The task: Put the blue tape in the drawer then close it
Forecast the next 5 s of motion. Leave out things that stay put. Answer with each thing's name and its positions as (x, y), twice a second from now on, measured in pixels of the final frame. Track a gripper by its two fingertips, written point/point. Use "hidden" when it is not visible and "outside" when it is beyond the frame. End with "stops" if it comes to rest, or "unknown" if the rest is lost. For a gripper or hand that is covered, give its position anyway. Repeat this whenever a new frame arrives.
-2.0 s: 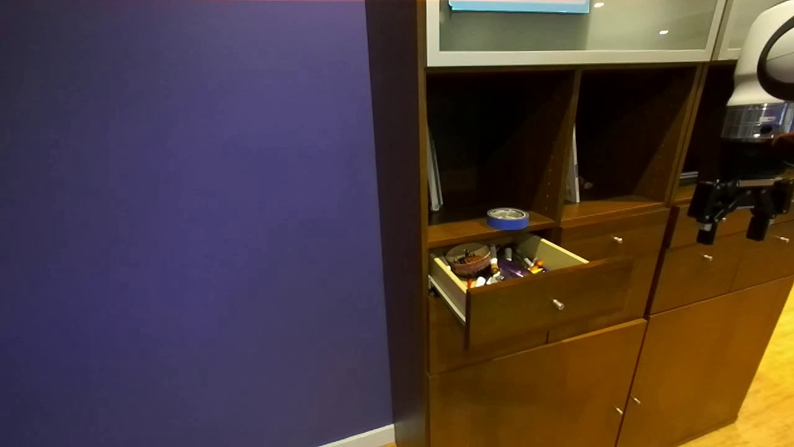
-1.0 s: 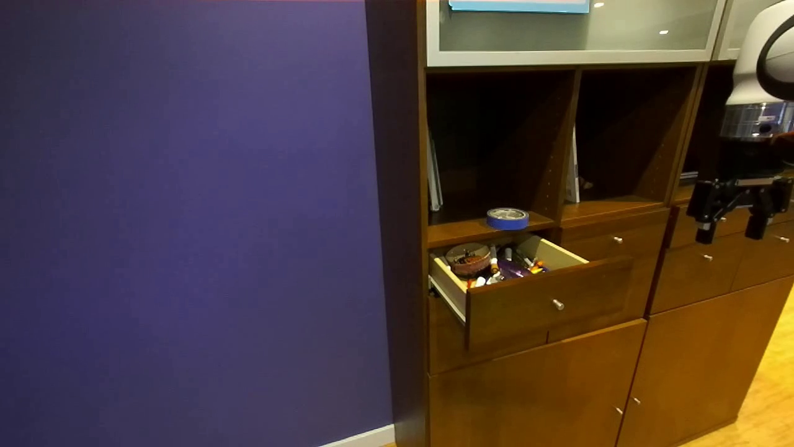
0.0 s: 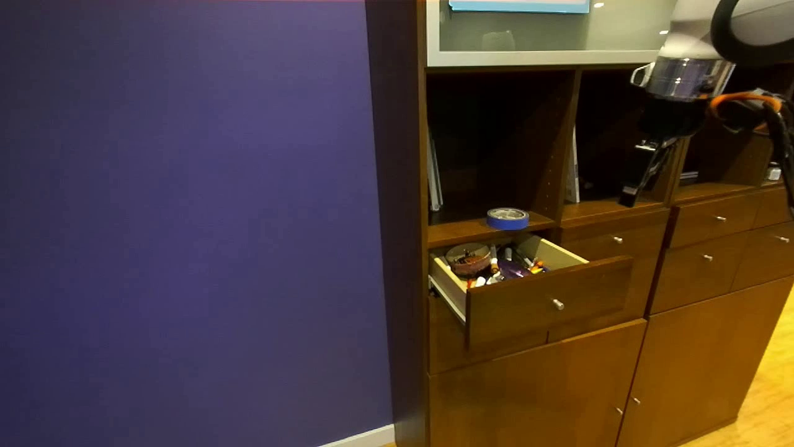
blue tape roll: (507, 219) (507, 219) (507, 219) (507, 219) (507, 219) (508, 219) (510, 221) (520, 223) (544, 234) (553, 249) (538, 250)
gripper: (645, 190)/(626, 204) (576, 203)/(565, 220) (565, 199)/(557, 217) (533, 209)/(535, 227) (511, 209)/(517, 227) (509, 219)/(512, 232) (510, 226)/(511, 230) (520, 228)/(520, 231) (544, 238)/(543, 240) (553, 253)/(552, 255) (537, 254)/(536, 256)

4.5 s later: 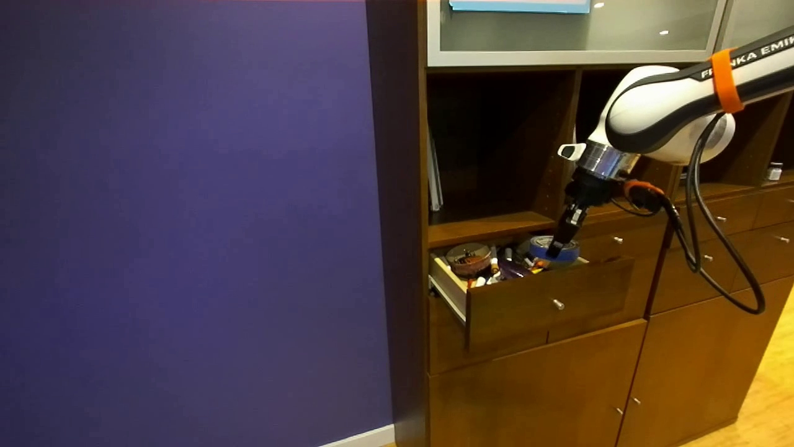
blue tape roll: (553, 250) (537, 250) (520, 252) (517, 256) (514, 261) (514, 261) (513, 261) (512, 259) (511, 258) hidden hidden
wooden drawer with metal knob: (526, 289) (526, 289) (526, 289) (526, 289) (526, 289) (526, 289) (526, 289) (524, 288) (521, 286) (512, 278) (502, 270)
gripper: (552, 253)/(552, 255) (535, 254)/(535, 256) (518, 256)/(517, 258) (515, 249)/(512, 256) (537, 231)/(530, 240) (584, 232)/(569, 240) (637, 256)/(609, 262) (641, 274)/(607, 277) (618, 270)/(584, 272) (589, 261)/(558, 263) (572, 259)/(543, 262)

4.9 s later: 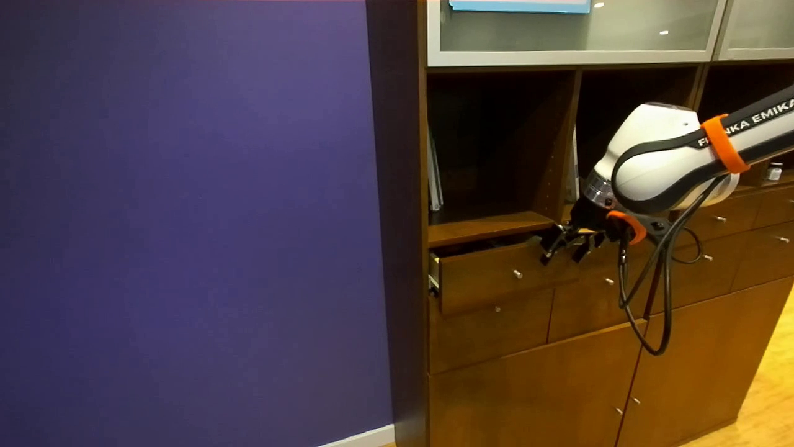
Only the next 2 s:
gripper: (574, 260)/(545, 263) (559, 250)/(531, 253) (554, 250)/(528, 254) (598, 241)/(572, 248) (667, 225)/(638, 232)

